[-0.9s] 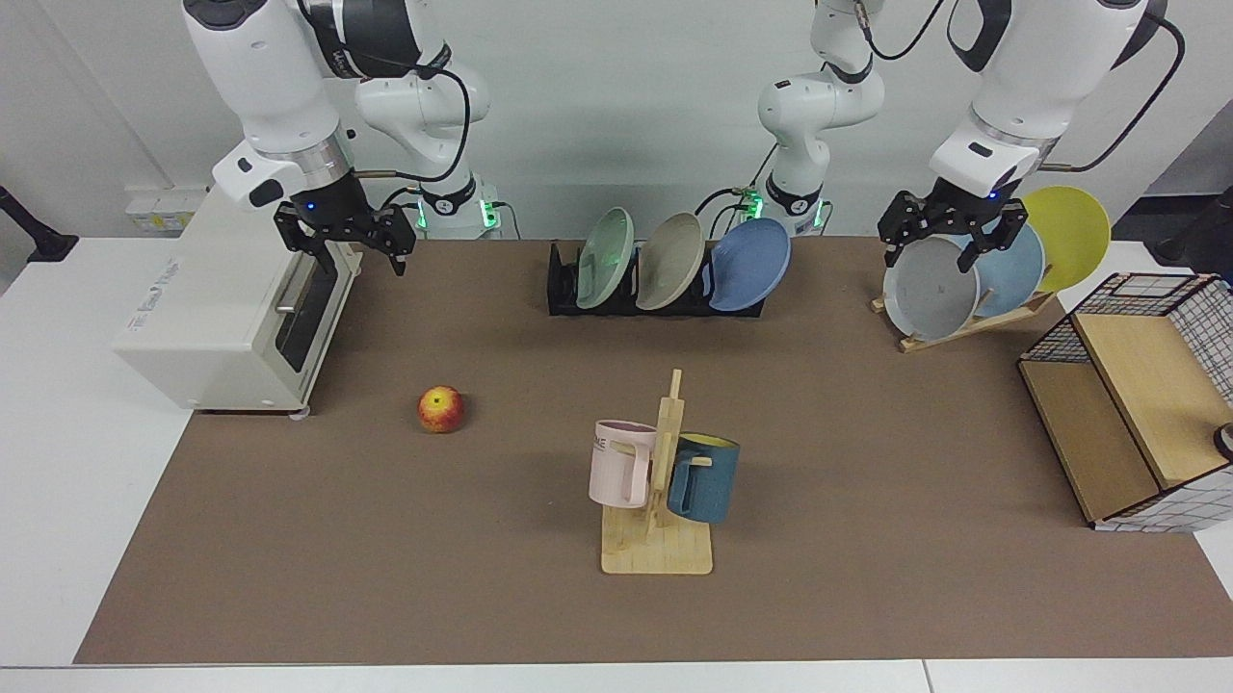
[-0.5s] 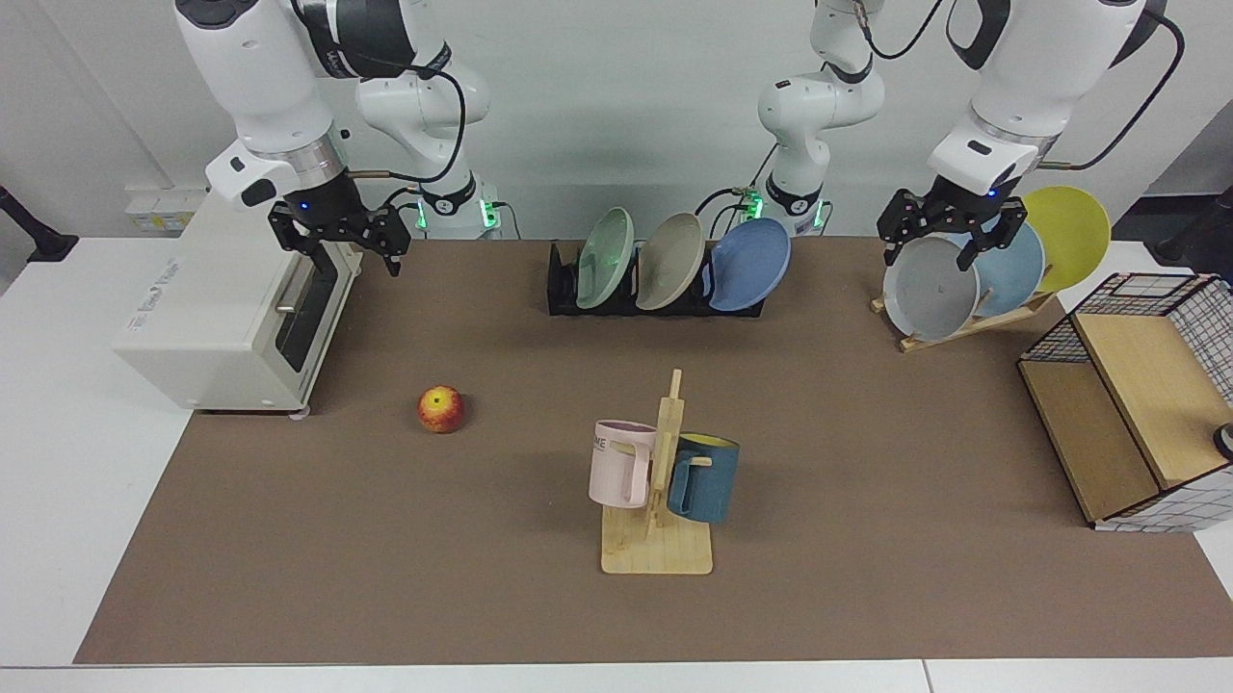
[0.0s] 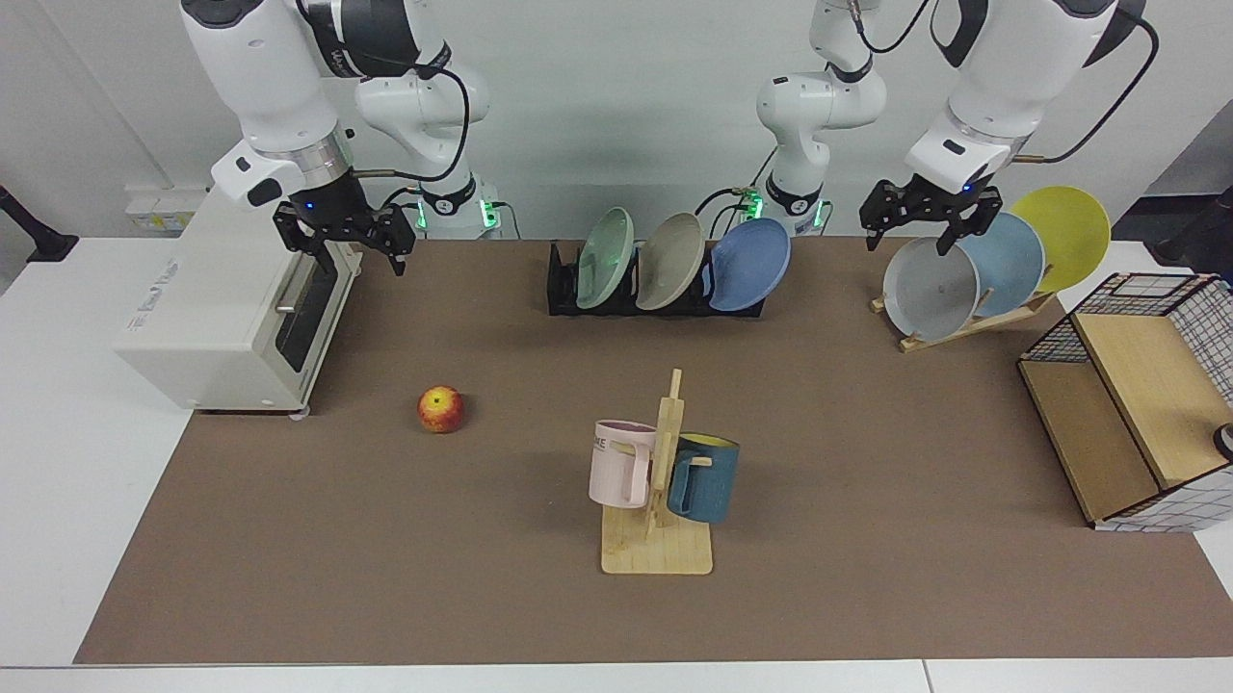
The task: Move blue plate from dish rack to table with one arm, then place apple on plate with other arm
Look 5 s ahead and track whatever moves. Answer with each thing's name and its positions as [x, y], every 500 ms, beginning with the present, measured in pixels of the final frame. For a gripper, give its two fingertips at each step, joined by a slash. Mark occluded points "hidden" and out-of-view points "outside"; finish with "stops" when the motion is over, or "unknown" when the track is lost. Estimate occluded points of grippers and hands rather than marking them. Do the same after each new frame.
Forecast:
blue plate: [747, 264] [747, 264] [747, 264] [748, 263] [753, 253] [768, 271] [722, 327] [671, 374] [656, 376] stops
red apple: [441, 408] [441, 408] [441, 408] [441, 408] [441, 408] [441, 408] [432, 400] [405, 366] [409, 348] [480, 346] [592, 346]
robot's left gripper: [872, 248]/[937, 251] [782, 263]/[835, 269] [756, 270]/[804, 276] [766, 260]/[786, 262] [786, 241]/[791, 241] [810, 258]/[815, 259] [765, 324]/[769, 325] [707, 368]/[711, 369] [695, 362]/[715, 369] [786, 285]/[824, 292] [869, 215]/[936, 218]
robot's right gripper: [334, 272]/[400, 274] [337, 286]/[404, 283] [355, 338]/[418, 335] [392, 363]/[449, 361] [415, 415]/[469, 412] [418, 422]/[471, 419] [418, 414]/[461, 412] [383, 372]/[431, 371] [388, 360]/[436, 358] [458, 357]/[504, 358] [573, 351]/[615, 356]

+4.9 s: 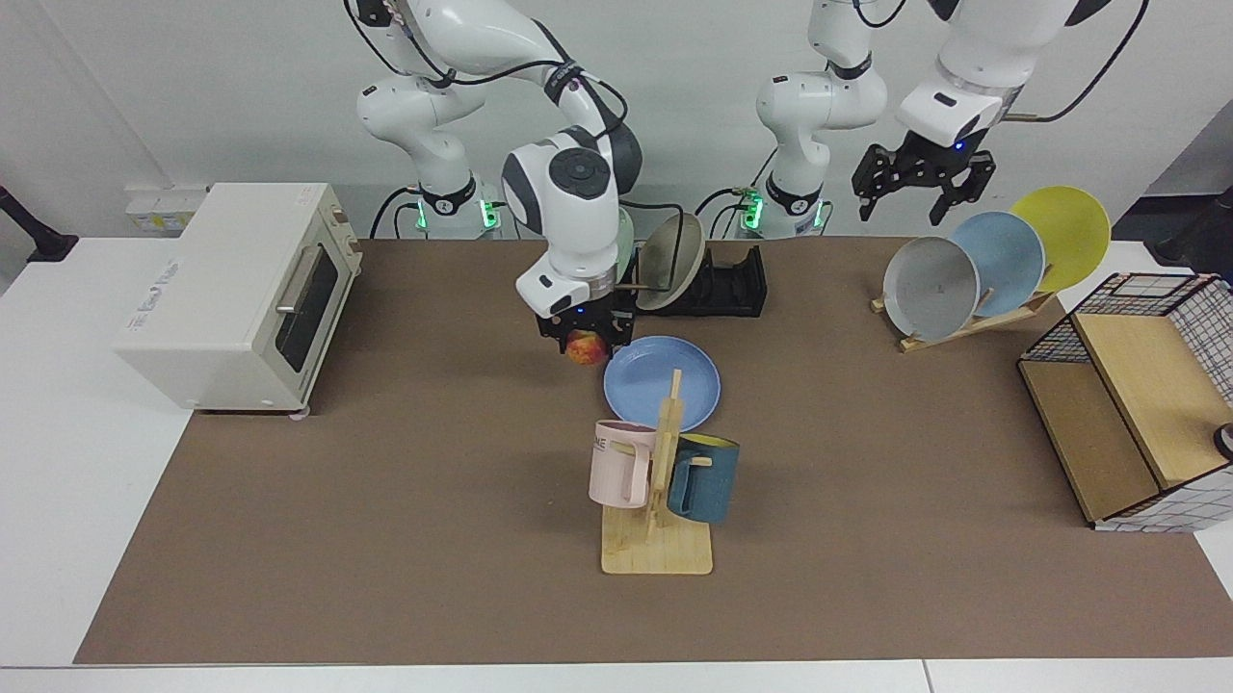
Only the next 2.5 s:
red apple: [586, 345] [644, 358] [662, 360] stops
robot's left gripper: [861, 221]/[926, 225] [880, 225]/[949, 228] stops
robot's right gripper: [562, 351]/[605, 356] [623, 364]/[664, 371] [642, 366]/[685, 374] [613, 364]/[666, 374] [430, 382]/[490, 389] [299, 364]/[364, 366]

